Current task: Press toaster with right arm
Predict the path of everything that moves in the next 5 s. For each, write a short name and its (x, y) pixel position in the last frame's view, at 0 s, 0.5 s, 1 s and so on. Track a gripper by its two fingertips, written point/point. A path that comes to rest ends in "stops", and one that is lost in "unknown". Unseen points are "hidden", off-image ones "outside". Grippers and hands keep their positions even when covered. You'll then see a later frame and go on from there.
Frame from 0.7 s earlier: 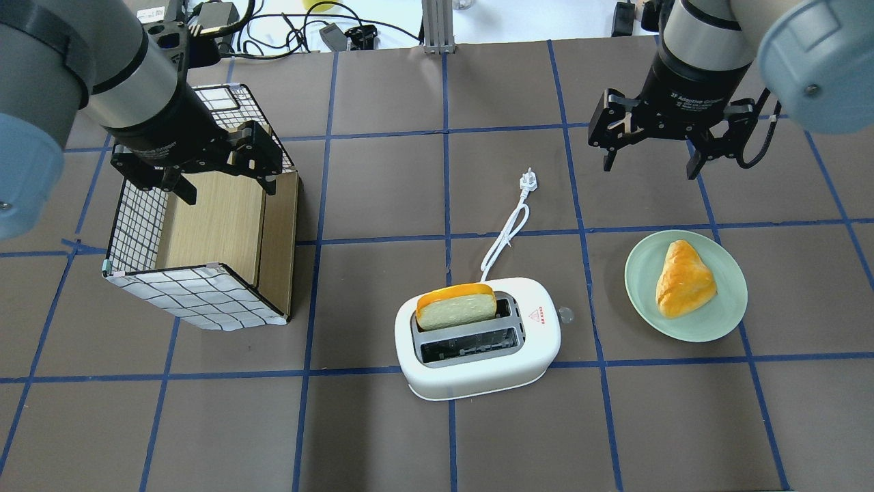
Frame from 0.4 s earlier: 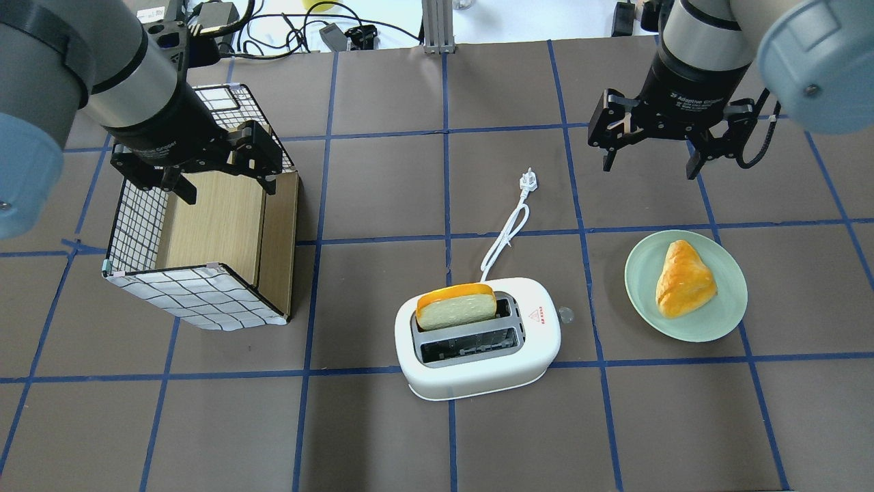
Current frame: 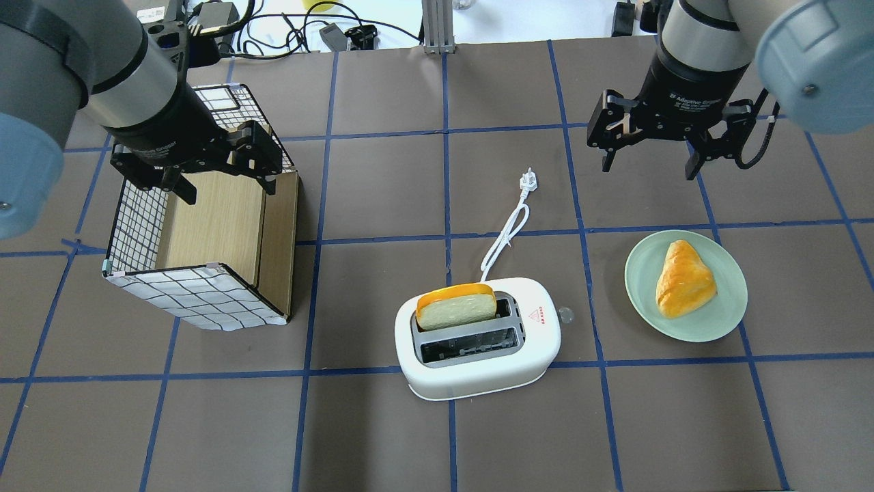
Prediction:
robot's right gripper: (610, 167)/(687, 174) (613, 167)/(689, 175) (617, 166)/(690, 174) (633, 166)/(675, 171) (674, 178)/(674, 178) (663, 188)/(663, 188) (627, 215)/(627, 215) (602, 259)/(602, 259) (582, 286)/(582, 286) (575, 299)/(575, 299) (571, 308)/(571, 308)

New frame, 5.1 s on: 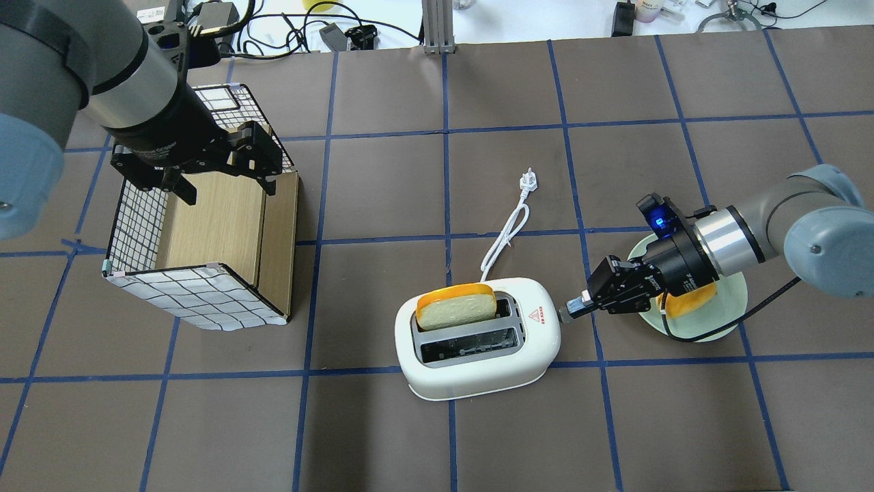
robot's right gripper: (570, 309)/(570, 310) (569, 313)/(570, 313) (569, 314)/(570, 315) (569, 317)/(569, 317) (567, 321)/(567, 321) (569, 317)/(569, 317) (590, 292)/(590, 292) (641, 244)/(650, 250) (690, 192)/(747, 213) (658, 174)/(734, 186) (616, 170)/(691, 179)

